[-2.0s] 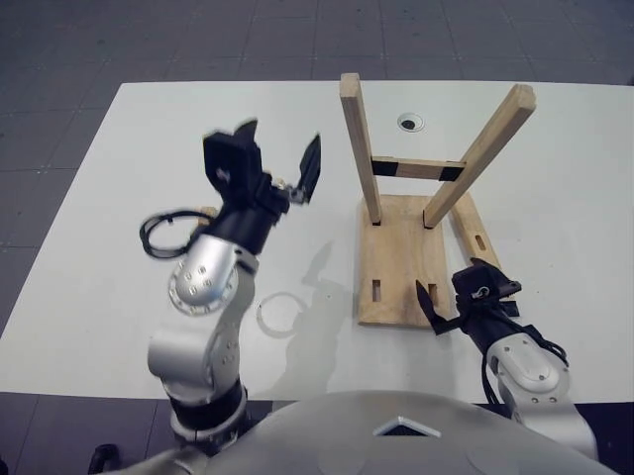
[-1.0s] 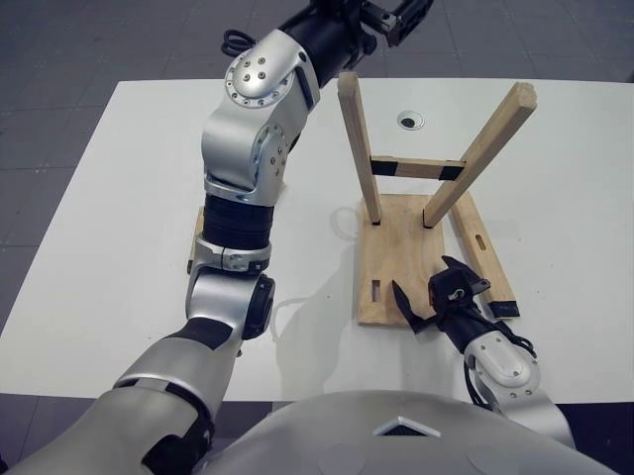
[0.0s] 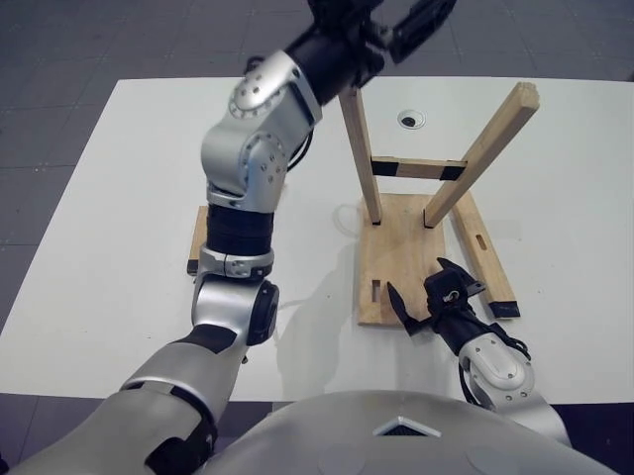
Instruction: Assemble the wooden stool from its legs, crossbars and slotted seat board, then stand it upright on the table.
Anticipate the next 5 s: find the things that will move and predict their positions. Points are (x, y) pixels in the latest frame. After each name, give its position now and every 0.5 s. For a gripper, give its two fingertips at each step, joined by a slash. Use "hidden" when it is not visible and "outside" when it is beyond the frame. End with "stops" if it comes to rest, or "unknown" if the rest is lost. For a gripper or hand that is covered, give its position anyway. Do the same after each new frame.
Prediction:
slotted wooden leg: (241, 233) (241, 233) (241, 233) (241, 233) (241, 233) (245, 235) (249, 237) (253, 239) (257, 240) stops
short wooden crossbar: (202, 239) (202, 239) (202, 239) (202, 239) (202, 239) (202, 239) (202, 239) (202, 239) (205, 240) (209, 243) (237, 244)
left gripper: (386, 0)/(461, 0) (245, 98)/(308, 100) (159, 185)/(215, 187) (165, 204)/(219, 205) (178, 221)/(229, 223) (184, 221)/(234, 224) (178, 213)/(229, 216) (181, 223)/(230, 226) (190, 232)/(230, 235) (200, 236)/(221, 238) (227, 240)/(247, 242)
right gripper: (387, 282)/(437, 258) (411, 267)/(468, 247) (423, 259)/(484, 241) (417, 258)/(478, 237) (416, 244)/(481, 225) (415, 238)/(481, 222) (412, 238)/(478, 221) (411, 236)/(478, 221) (412, 233)/(480, 218) (415, 234)/(483, 219) (439, 208)/(497, 199)

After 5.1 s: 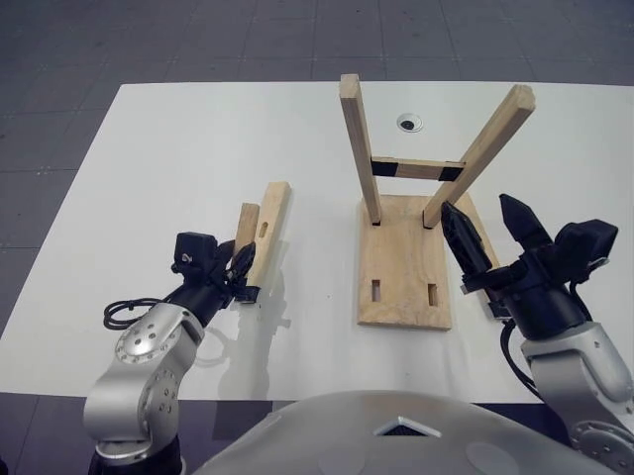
short wooden crossbar: (244, 244) (312, 247) (363, 261) (375, 268) (377, 264) (384, 260) (425, 229) (538, 235) (517, 218) (505, 215) (497, 209)
left gripper: (234, 240)/(255, 242) (304, 238)/(326, 252) (349, 251)/(371, 274) (361, 256)/(384, 279) (365, 254)/(387, 273) (371, 251)/(394, 268) (366, 246)/(409, 284) (333, 223)/(384, 260) (338, 228)/(388, 265) (340, 231)/(390, 267) (341, 233)/(390, 269)
right gripper: (445, 202)/(500, 194) (372, 218)/(419, 205) (341, 225)/(386, 208) (343, 221)/(366, 211) (355, 215)/(365, 210) (360, 210)/(369, 206) (409, 179)/(421, 174) (528, 190)/(542, 188) (509, 177)/(521, 176) (496, 176)/(507, 175) (488, 171)/(499, 168)

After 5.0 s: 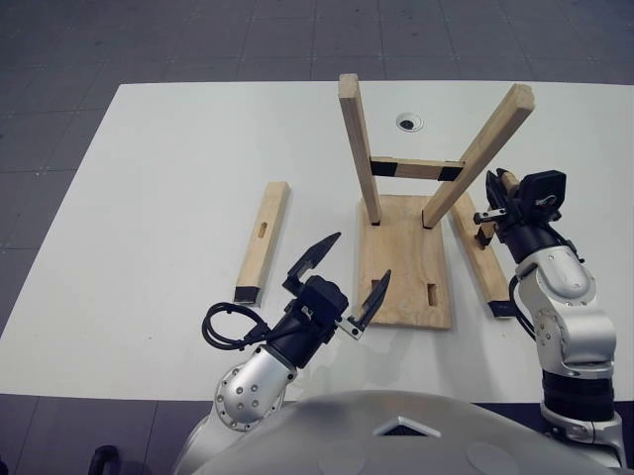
slotted wooden leg: (482, 252) (481, 255) (482, 255) (485, 269) (493, 268) (495, 270) stops
short wooden crossbar: (497, 209) (496, 219) (497, 220) (501, 232) (507, 232) (511, 236) stops
right gripper: (488, 171)/(499, 168) (489, 182)/(499, 180) (493, 181)/(504, 180) (497, 192)/(508, 192) (509, 192)/(521, 192) (515, 195)/(527, 196) (507, 202)/(525, 202) (495, 214)/(547, 215) (513, 194)/(561, 195) (535, 152)/(546, 152) (579, 80)/(591, 80)

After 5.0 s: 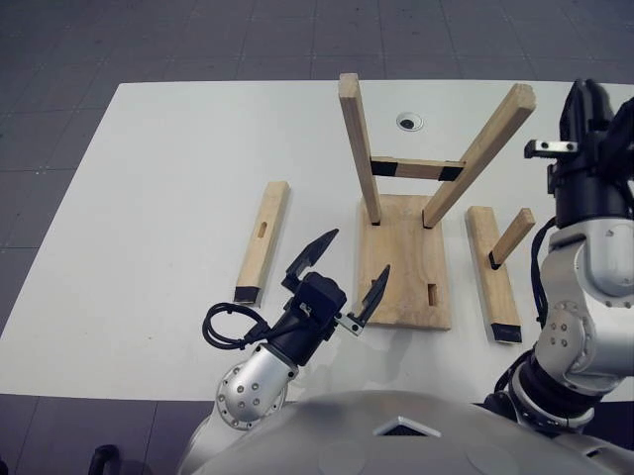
slotted wooden leg: (493, 273) (493, 273) (494, 276) (494, 276) (494, 276) (494, 276) (533, 229) (572, 181) (610, 134) (399, 166) (358, 201)
short wooden crossbar: (511, 237) (511, 237) (514, 244) (514, 244) (514, 244) (514, 244) hidden hidden hidden (542, 203) (505, 259)
left gripper: (338, 230)/(389, 264) (341, 228)/(392, 264) (342, 228)/(392, 264) (332, 228)/(383, 261) (332, 229)/(383, 263) (331, 230)/(383, 265) (339, 228)/(383, 274) (347, 226)/(383, 284) (356, 225)/(383, 293) (399, 215)/(412, 295) (400, 231)/(419, 308)
right gripper: (579, 80)/(591, 80) (536, 149)/(547, 149) outside (543, 288)/(591, 290) (462, 307)/(519, 308) (464, 291)/(515, 290) (503, 252)/(552, 251) (543, 213)/(589, 211) (582, 174)/(626, 172) (410, 274)/(441, 245) (371, 307)/(394, 272)

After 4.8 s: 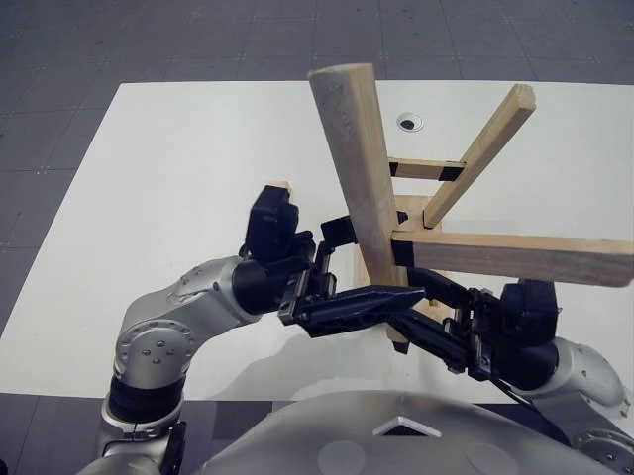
slotted wooden leg: (364, 193) (349, 213) (336, 230) (317, 229) (288, 201) (260, 172) (286, 217) (309, 253) (320, 256) (322, 256) (325, 255)
short wooden crossbar: (515, 257) (489, 262) (475, 272) (456, 259) (432, 215) (408, 171) (405, 220) (405, 259) (417, 258) (413, 261) (409, 264)
left gripper: (407, 216)/(426, 291) (388, 253)/(408, 333) (376, 271)/(396, 328) (361, 268)/(383, 310) (342, 234)/(370, 273) (323, 201)/(358, 237) (344, 231)/(361, 265) (363, 254)/(367, 288) (374, 253)/(378, 287) (373, 255)/(375, 288) (371, 257)/(372, 288)
right gripper: (376, 306)/(401, 269) (363, 310)/(384, 276) (354, 328)/(374, 292) (354, 340)/(374, 299) (369, 341)/(387, 294) (383, 342)/(400, 289) (392, 335)/(410, 285) (407, 327)/(427, 282) (443, 320)/(468, 280) (445, 312)/(472, 272) (447, 305)/(475, 264)

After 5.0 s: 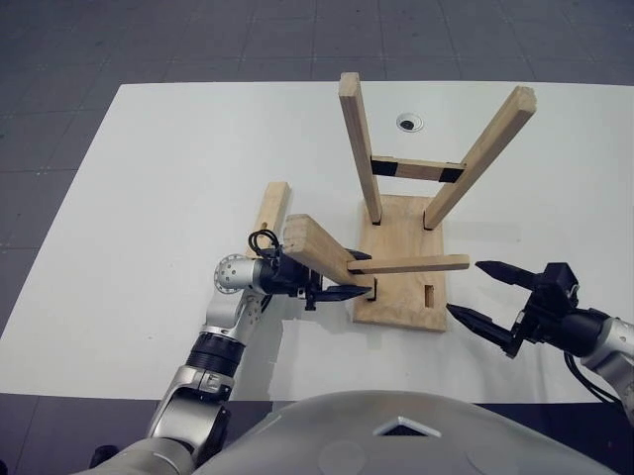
wooden seat board with two joined legs: (417, 212) (424, 221) (431, 230) (443, 251) (453, 264) (455, 266) (456, 273) (444, 266) (422, 246) (412, 232) (402, 217)
slotted wooden leg: (325, 255) (320, 278) (314, 301) (316, 304) (319, 340) (320, 350) (323, 341) (322, 336) (312, 311) (305, 292) (300, 275)
short wooden crossbar: (409, 264) (407, 287) (405, 310) (410, 325) (415, 365) (416, 375) (420, 370) (420, 362) (406, 329) (396, 306) (388, 285)
left gripper: (371, 257)/(372, 288) (371, 273)/(370, 304) (371, 288)/(368, 321) (375, 303)/(369, 336) (381, 325)/(371, 358) (382, 330)/(371, 363) (384, 329)/(374, 363) (382, 328)/(373, 363) (369, 306)/(365, 340) (361, 288)/(358, 321) (355, 272)/(352, 304)
right gripper: (447, 305)/(475, 264) (443, 303)/(472, 262) (439, 301)/(469, 259) (430, 308)/(461, 266) (424, 323)/(454, 282) (471, 344)/(501, 294) (476, 348)/(504, 294) (460, 332)/(483, 278) (445, 309)/(477, 260) (438, 292)/(477, 249) (431, 276)/(474, 237)

